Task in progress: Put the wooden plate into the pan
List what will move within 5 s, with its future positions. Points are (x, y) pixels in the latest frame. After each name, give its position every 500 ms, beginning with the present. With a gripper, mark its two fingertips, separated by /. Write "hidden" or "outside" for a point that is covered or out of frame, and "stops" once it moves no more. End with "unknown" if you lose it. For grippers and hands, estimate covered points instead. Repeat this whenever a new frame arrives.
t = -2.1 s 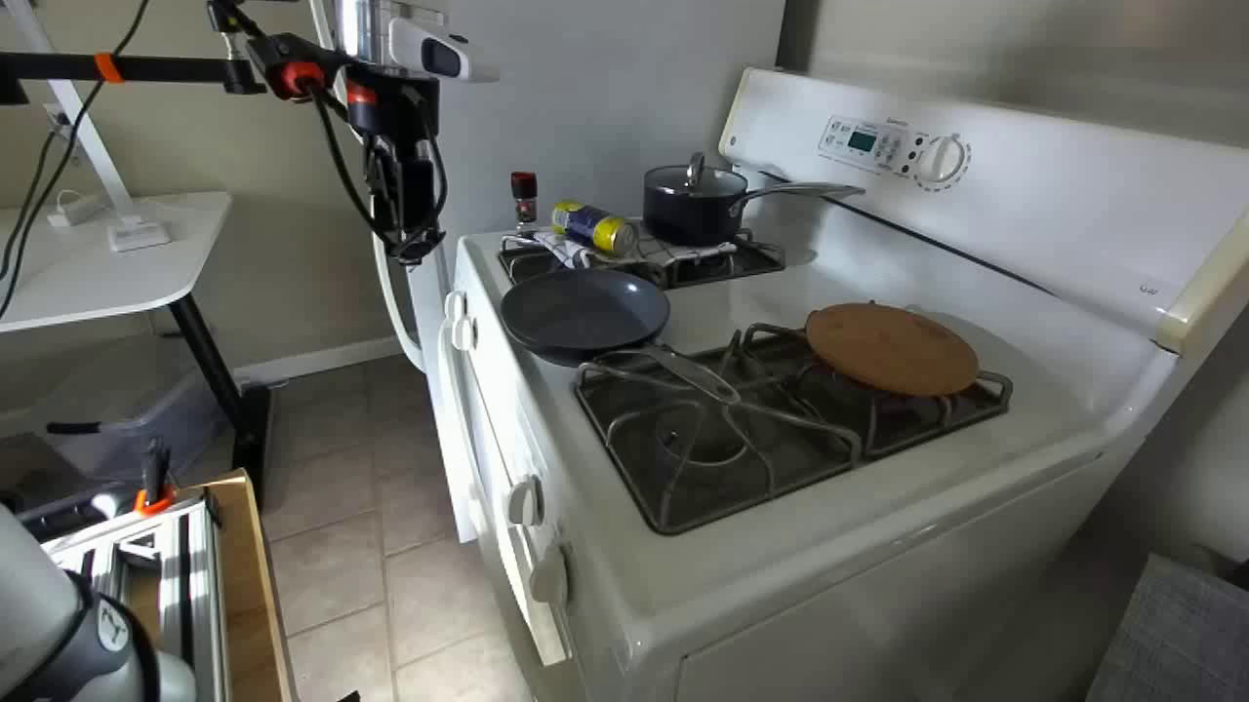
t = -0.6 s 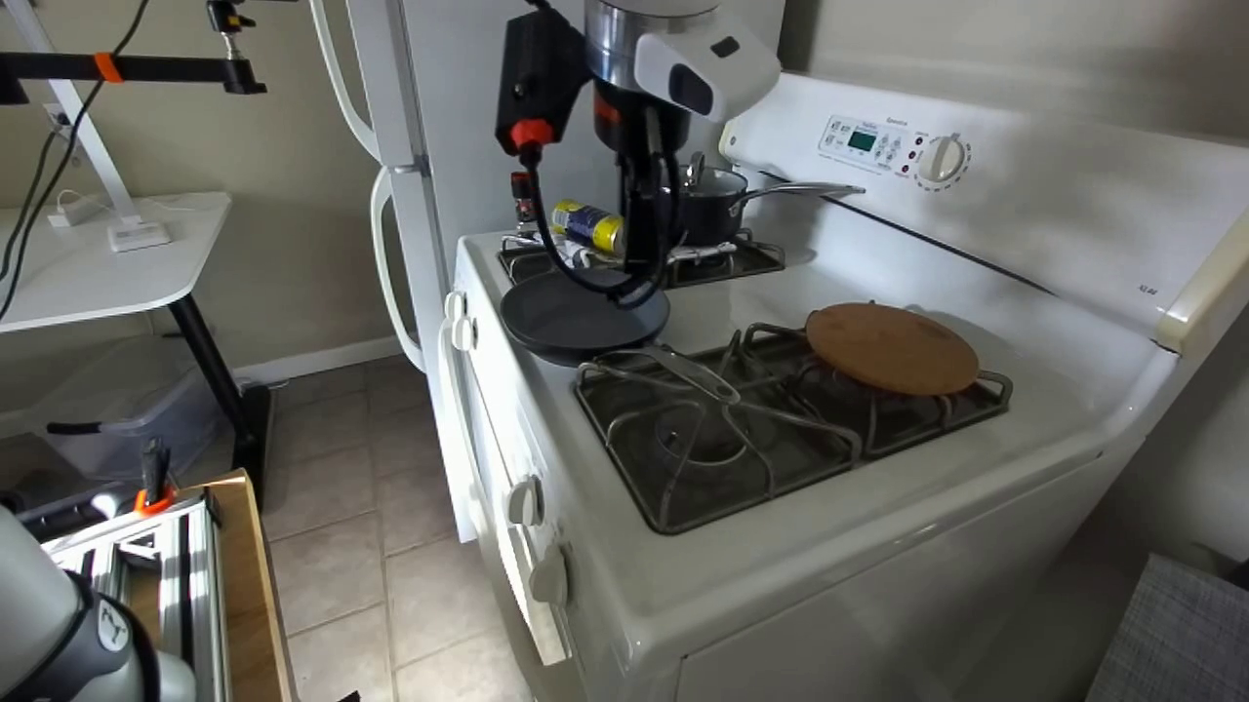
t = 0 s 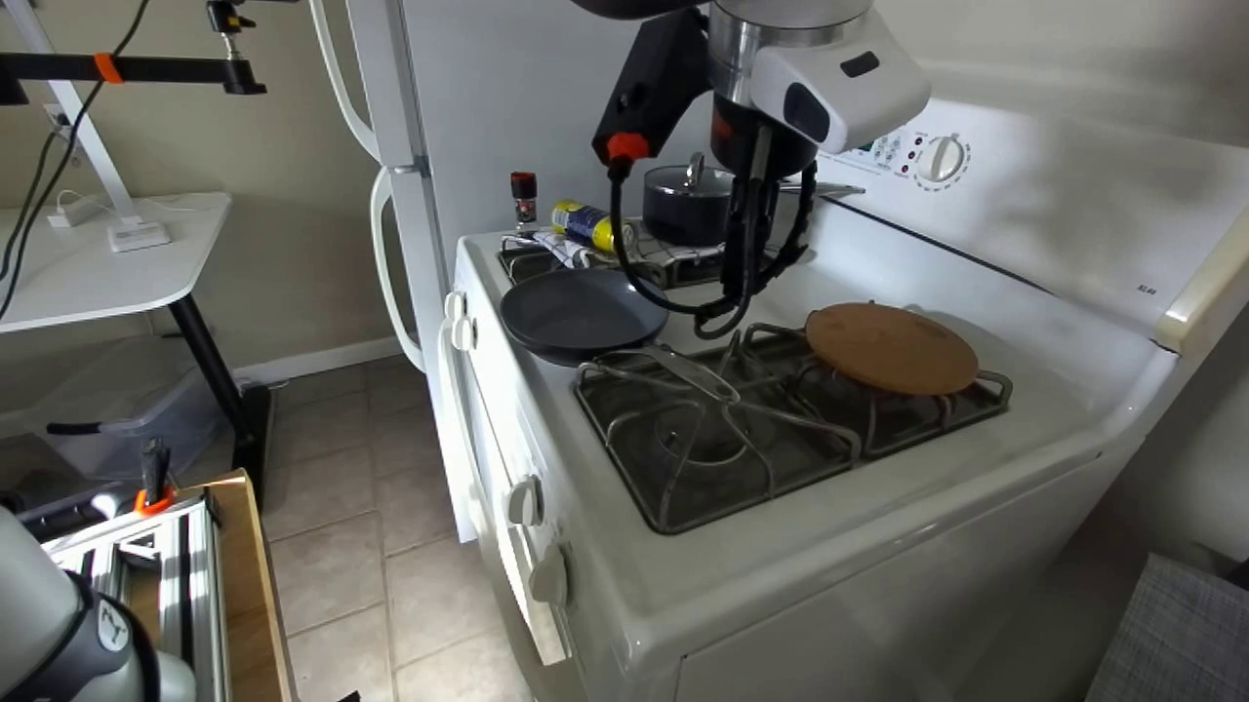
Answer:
round wooden plate: (892, 347) (892, 347) (892, 347) (892, 347) (892, 347) (892, 347) (892, 345) (894, 338) (903, 322) stops
gripper: (738, 293)/(749, 223) (778, 331)/(793, 258) (857, 380)/(866, 302) (913, 410)/(918, 328) (912, 407)/(911, 325) (909, 413)/(911, 332) (899, 407)/(906, 329) (890, 381)/(903, 306) (911, 355)/(926, 295) (924, 318)/(927, 305) (916, 294)/(916, 292)

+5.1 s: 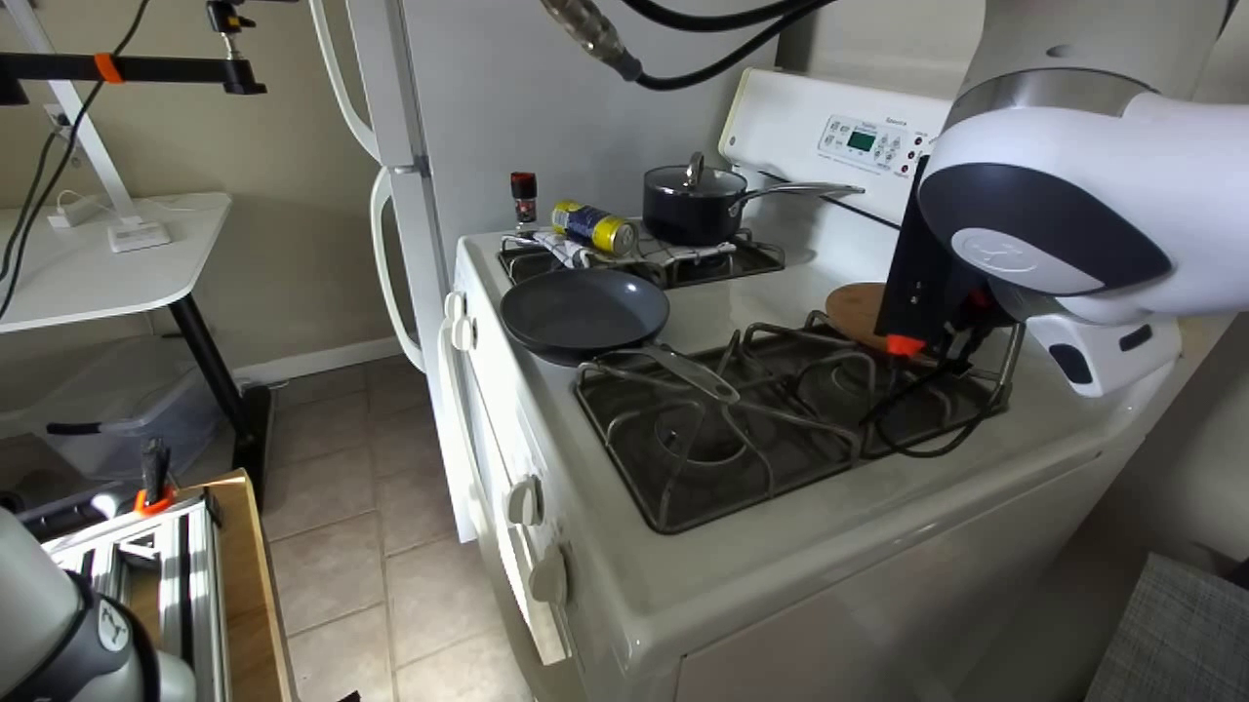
round wooden plate: (906, 324) (906, 326) (904, 327) (902, 328) (904, 323) (907, 315) (909, 302) (913, 290) (877, 280) (826, 267) (757, 252)
gripper: (910, 310)/(913, 299) (878, 351)/(896, 297) (877, 354)/(906, 292) (877, 356)/(908, 295) (876, 349)/(906, 290) (897, 338)/(929, 276) (898, 314)/(921, 263) (900, 300)/(906, 287) (891, 292)/(894, 284) (852, 270)/(853, 259) (748, 242)/(746, 228)

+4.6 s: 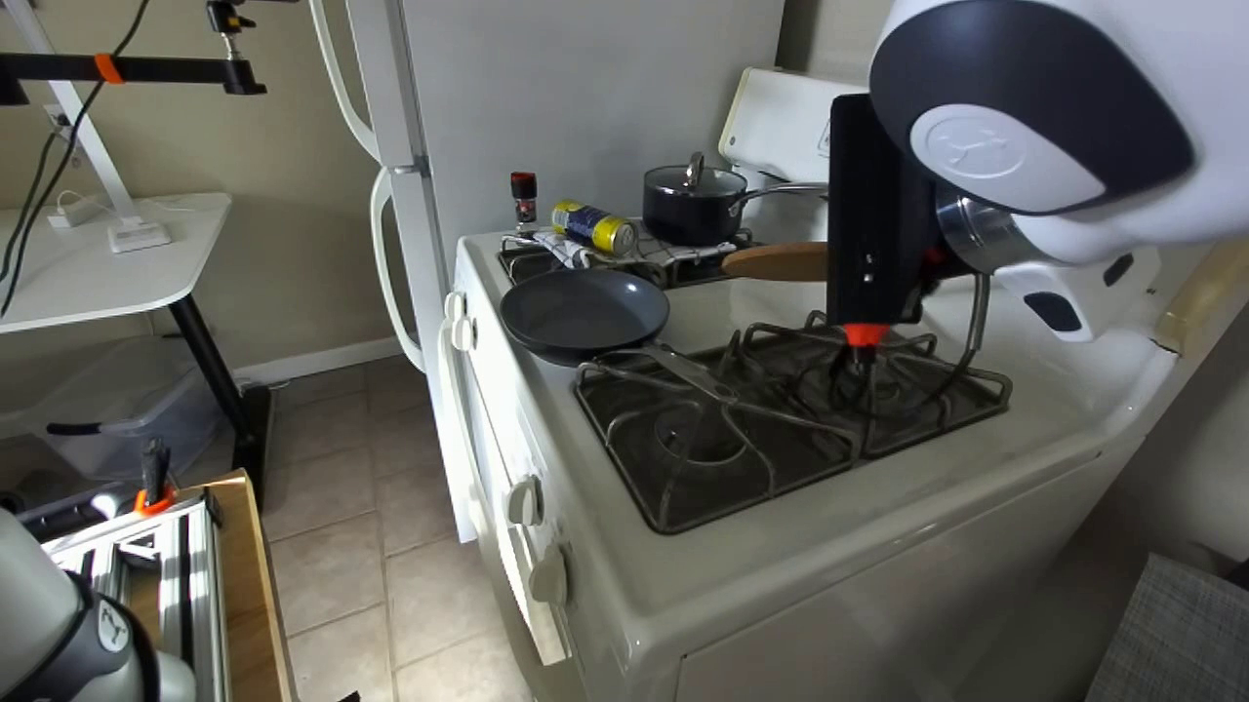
round wooden plate: (812, 263) (744, 249) (675, 234) (655, 208) (642, 209) (613, 238) (589, 248) (582, 262) (582, 269) (580, 275) (582, 288)
gripper: (840, 268)/(840, 256) (725, 240)/(722, 226) (709, 238)/(706, 224) (704, 192)/(698, 180) (687, 197)/(681, 186) (654, 222)/(647, 213) (628, 228)/(621, 221) (620, 240)/(614, 233) (617, 248)/(610, 241) (607, 252)/(601, 245) (615, 271)/(592, 247)

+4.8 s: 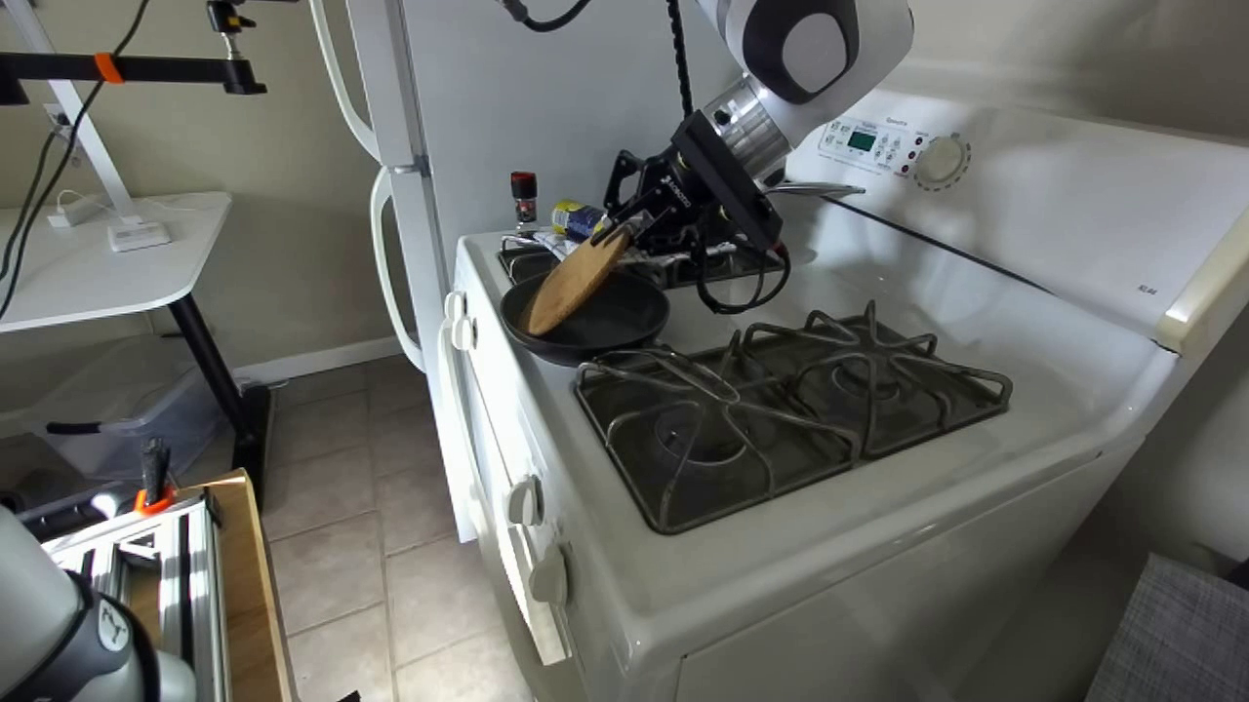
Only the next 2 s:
round wooden plate: (580, 279) (585, 302) (589, 322) stops
gripper: (606, 257)/(596, 246) (651, 294)/(605, 253) (726, 285)/(658, 242) (774, 312)/(704, 264) (774, 374)/(712, 312)

